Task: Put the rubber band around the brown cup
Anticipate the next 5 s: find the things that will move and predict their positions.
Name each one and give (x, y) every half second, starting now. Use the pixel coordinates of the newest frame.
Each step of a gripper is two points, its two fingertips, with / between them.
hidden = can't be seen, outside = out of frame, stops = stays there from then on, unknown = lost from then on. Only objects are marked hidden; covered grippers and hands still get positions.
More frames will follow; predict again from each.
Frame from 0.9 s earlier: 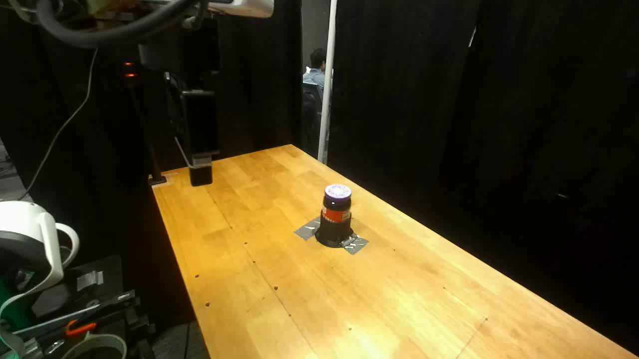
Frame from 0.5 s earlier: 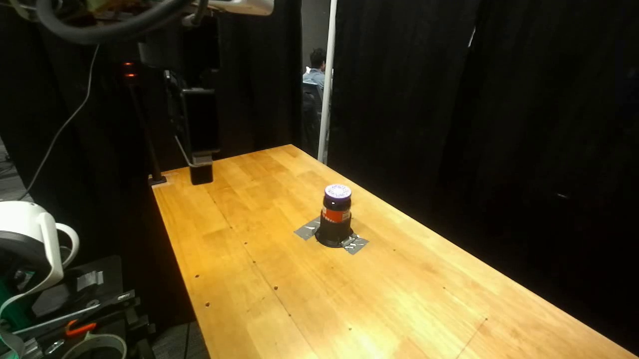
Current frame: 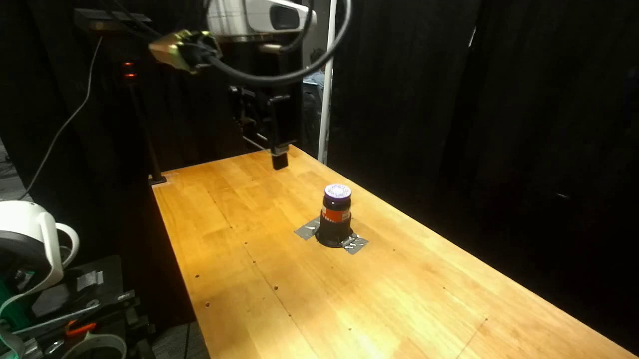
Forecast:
rubber band: (267, 146) (327, 151) (347, 163) (353, 172) (351, 178) (346, 185) (341, 183) (337, 187) (332, 187) (325, 193) (321, 197)
gripper: (280, 167)/(254, 150) (345, 171)/(315, 156) (365, 182)/(336, 168) (366, 188)/(339, 175) (363, 197)/(337, 184) (357, 205)/(332, 191) (352, 202)/(328, 189) (347, 210)/(323, 199) (342, 210)/(319, 198) (332, 214)/(311, 201) (327, 217)/(316, 208)

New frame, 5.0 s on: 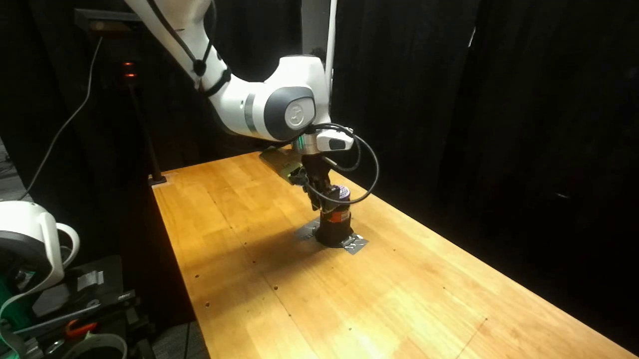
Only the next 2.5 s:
rubber band: (321, 197) (316, 193) (297, 197) (274, 213) (279, 212) (295, 202)
gripper: (327, 217)/(316, 208) (316, 218)/(312, 215) (328, 193)/(323, 190) (274, 223)/(270, 219) (300, 225)/(291, 219) (319, 206)/(295, 198)

